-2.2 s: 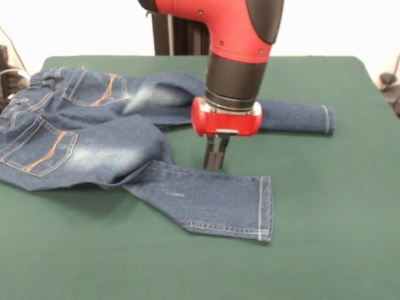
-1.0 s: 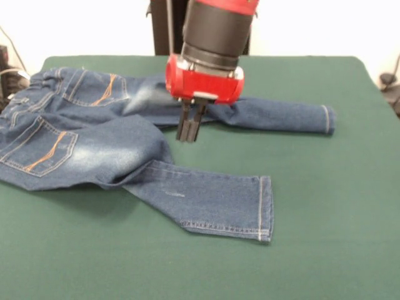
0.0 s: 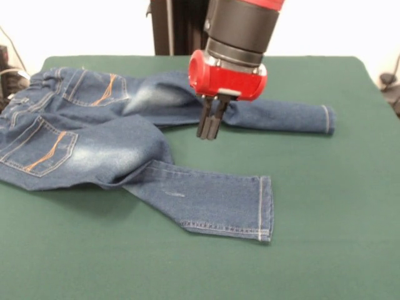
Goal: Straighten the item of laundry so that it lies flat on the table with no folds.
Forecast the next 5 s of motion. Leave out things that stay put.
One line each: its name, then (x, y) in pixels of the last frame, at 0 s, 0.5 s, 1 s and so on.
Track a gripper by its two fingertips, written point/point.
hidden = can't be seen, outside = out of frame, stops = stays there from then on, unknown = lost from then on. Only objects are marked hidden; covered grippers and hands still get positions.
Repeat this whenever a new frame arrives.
blue denim jeans: (143, 141) (143, 141) (143, 141) (143, 141) (143, 141) (143, 141) (142, 142) (142, 142) (145, 141) (148, 139) (150, 136)
gripper: (208, 136)/(208, 136) (202, 149)/(202, 149) (207, 153)/(207, 153) (221, 162)/(221, 162) (254, 187)/(254, 187) (244, 208)/(244, 208) (233, 217)/(233, 217) (235, 216)/(235, 216) (245, 210)/(245, 210) (275, 187)/(275, 187) (289, 169)/(289, 169)

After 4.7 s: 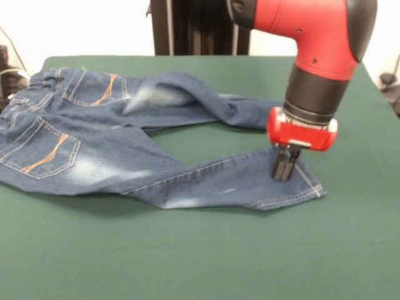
gripper: (282, 179)/(282, 179) (291, 162)/(291, 162) (296, 155)/(296, 155) (284, 154)/(284, 154) (244, 150)/(244, 150) (213, 143)/(213, 143) (202, 134)/(202, 134) (202, 133)/(202, 133) (206, 134)/(206, 134) (216, 135)/(216, 135) (241, 140)/(241, 140)

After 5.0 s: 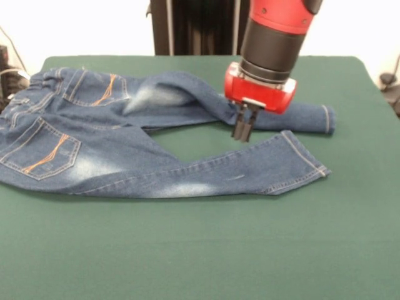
gripper: (241, 140)/(241, 140) (245, 147)/(245, 147) (227, 153)/(227, 153) (233, 158)/(215, 151) (235, 159)/(213, 151) (224, 167)/(203, 158) (222, 172)/(201, 164) (224, 171)/(202, 163) (220, 170)/(217, 169) stops

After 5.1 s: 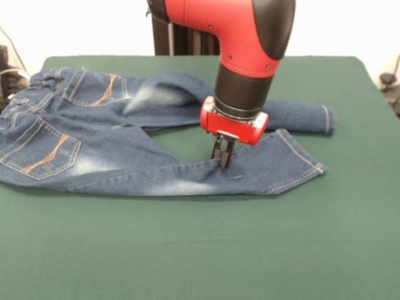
blue denim jeans: (151, 134) (154, 128) (154, 125) (155, 127) (155, 126) (154, 123) (150, 116) (147, 112) (145, 110) (147, 112) (148, 118)
gripper: (221, 165)/(221, 165) (230, 134)/(230, 134) (235, 127)/(235, 127) (235, 136)/(235, 136) (232, 132)/(232, 132) (236, 116)/(236, 116) (238, 92)/(238, 92) (240, 81)/(240, 81) (235, 68)/(235, 68) (241, 81)/(241, 81) (243, 112)/(243, 112)

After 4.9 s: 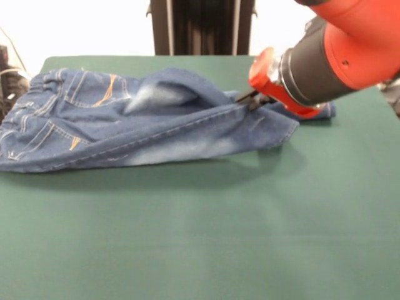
blue denim jeans: (148, 118) (149, 121) (153, 128) (156, 132) (158, 135) (159, 135) (158, 141) (157, 145) stops
gripper: (243, 107)/(243, 107) (251, 128)/(251, 128) (269, 156)/(269, 156) (287, 176)/(287, 176) (288, 177)/(288, 177) (290, 177)/(290, 177) (291, 177)/(291, 177) (310, 180)/(288, 175) (340, 180)/(317, 175) (326, 195)/(300, 190) (265, 217)/(235, 211)

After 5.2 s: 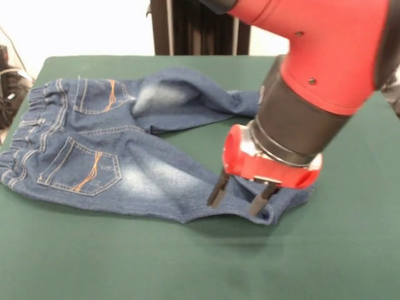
gripper: (247, 215)/(218, 208) (230, 189)/(204, 182) (233, 171)/(208, 164) (246, 171)/(222, 159) (245, 169)/(223, 154) (219, 179)/(201, 164) (206, 178)/(191, 164) (227, 167)/(211, 153) (228, 165)/(214, 150) (228, 163)/(214, 148) (230, 151)/(214, 136)

